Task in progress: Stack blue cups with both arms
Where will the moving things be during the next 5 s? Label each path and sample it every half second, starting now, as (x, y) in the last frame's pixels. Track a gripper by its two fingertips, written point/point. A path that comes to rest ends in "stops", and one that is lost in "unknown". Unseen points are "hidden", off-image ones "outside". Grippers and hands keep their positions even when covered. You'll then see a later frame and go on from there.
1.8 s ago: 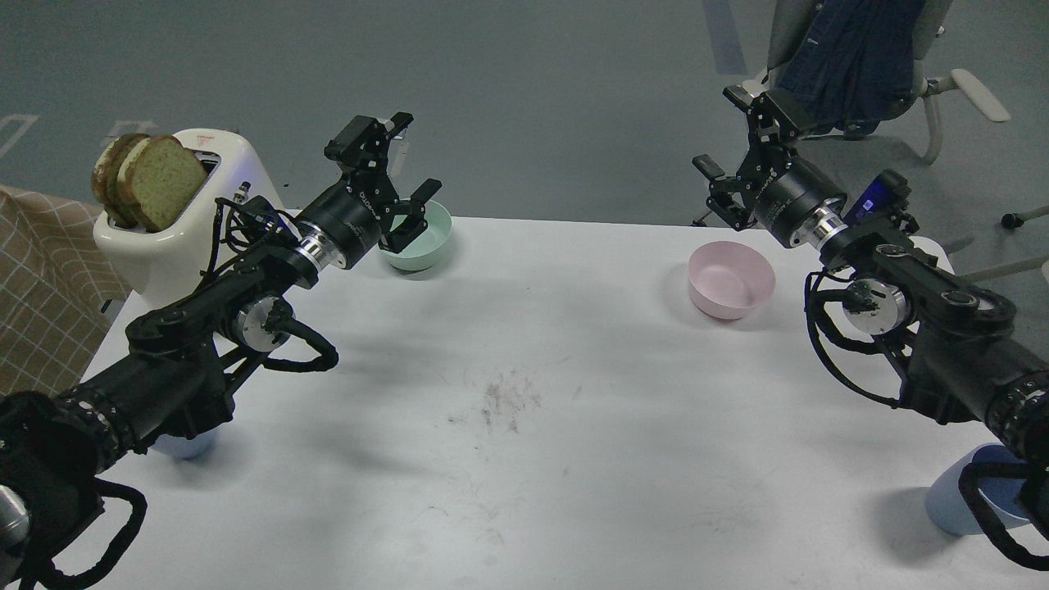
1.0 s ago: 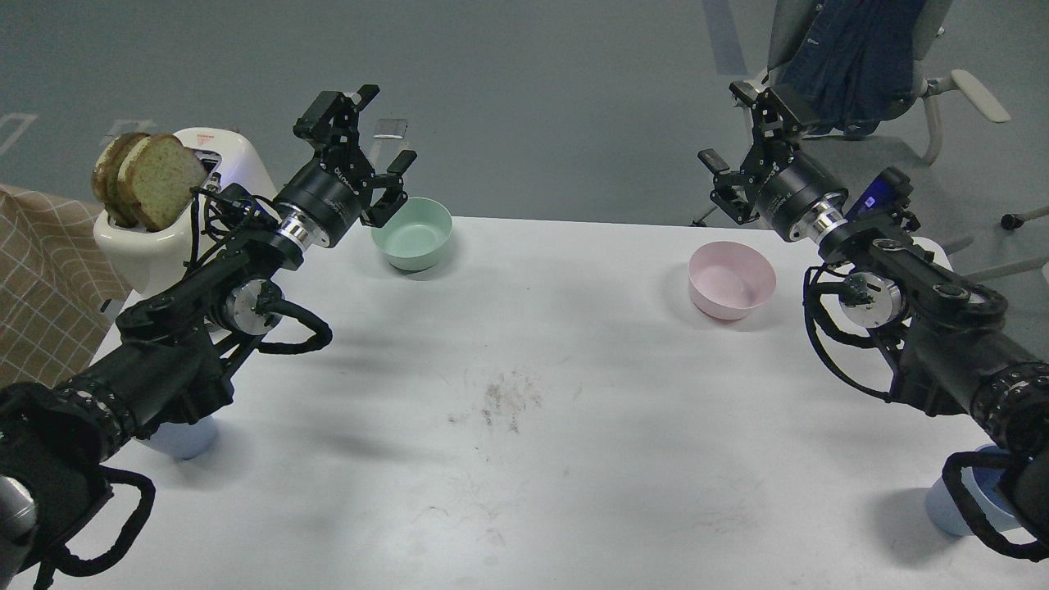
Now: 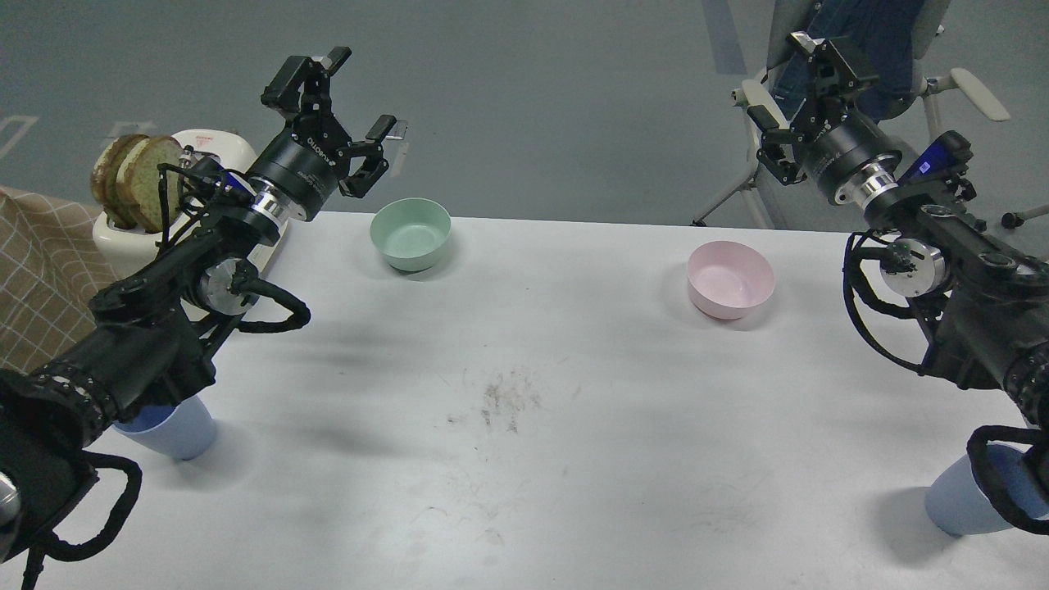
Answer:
blue cup: (164, 413) (164, 413) (164, 413) (164, 413) (164, 413) (164, 413) (164, 413) (166, 414) (204, 364) (374, 303) (525, 367)
robot's left gripper: (342, 53)/(387, 115) (346, 54)/(393, 115) (356, 46)/(405, 108) outside/(351, 64) (226, 187)/(180, 179) (129, 373)/(69, 352) (151, 392)/(105, 377) (137, 397)/(137, 397) (144, 372)/(144, 372) (383, 242)/(383, 242) (572, 342)/(572, 342)
robot's right gripper: (791, 42)/(753, 109) (778, 59)/(742, 124) (767, 65)/(732, 129) (798, 60)/(760, 124) (795, 82)/(757, 145) (822, 69)/(781, 134) (819, 80)/(778, 144) (826, 86)/(785, 149) (825, 83)/(784, 147) outside outside

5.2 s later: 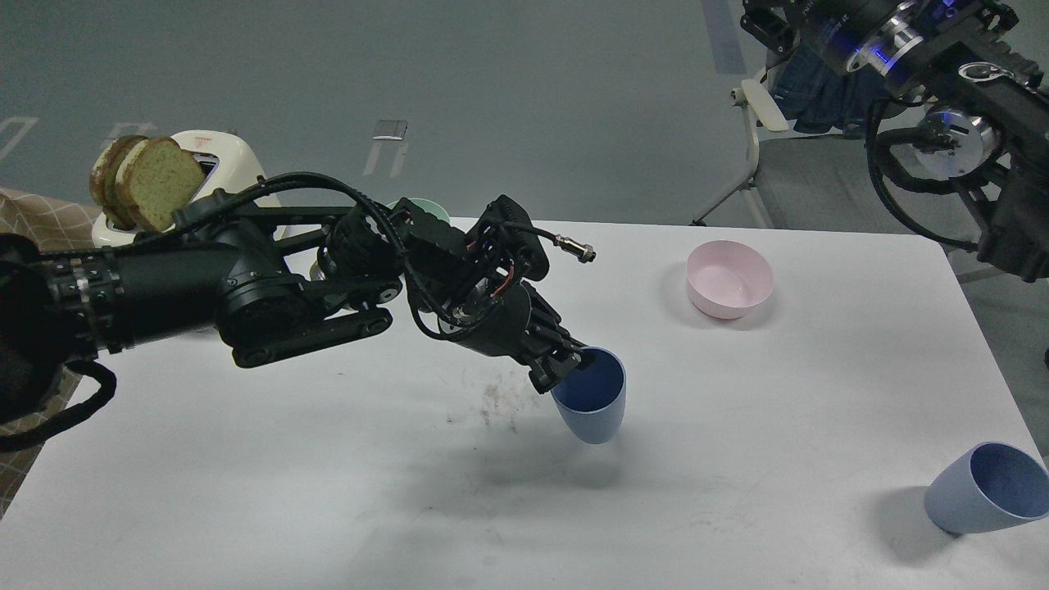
blue cup: (987, 490) (987, 490) (987, 490) (987, 490) (987, 490) (987, 490) (980, 488) (970, 485) (891, 313) (708, 263) (646, 345)
robot's left gripper: (588, 360)/(588, 360) (603, 389)/(588, 347) (692, 300)/(651, 249) outside/(509, 10) (523, 16)/(511, 79) (531, 34)/(519, 95) (525, 36)/(513, 97) (523, 45)/(512, 106) stops
robot's right gripper: outside outside outside (1025, 91)/(1036, 147) outside outside (1022, 494)/(1037, 495) (1005, 492)/(1005, 492) (947, 307)/(947, 307) (706, 245)/(706, 245) (660, 322)/(660, 322)

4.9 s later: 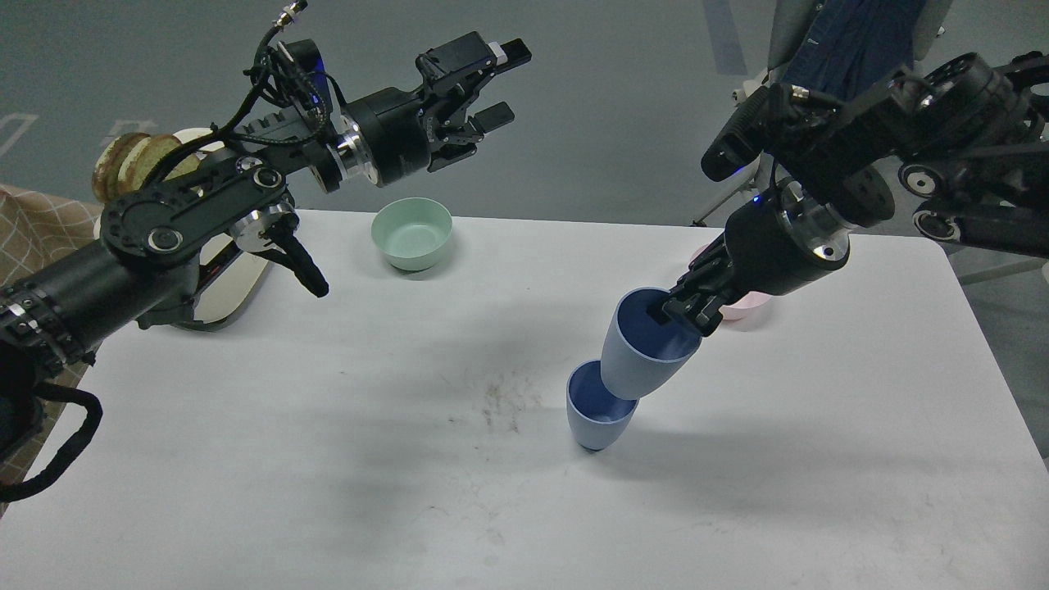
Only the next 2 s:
blue cup: (649, 343) (630, 357) (610, 371) (602, 379) (610, 380)
robot's right gripper: (663, 315)/(663, 315) (650, 337)/(650, 337) (639, 338)/(646, 328) (634, 342)/(654, 315) (692, 68)/(727, 99)

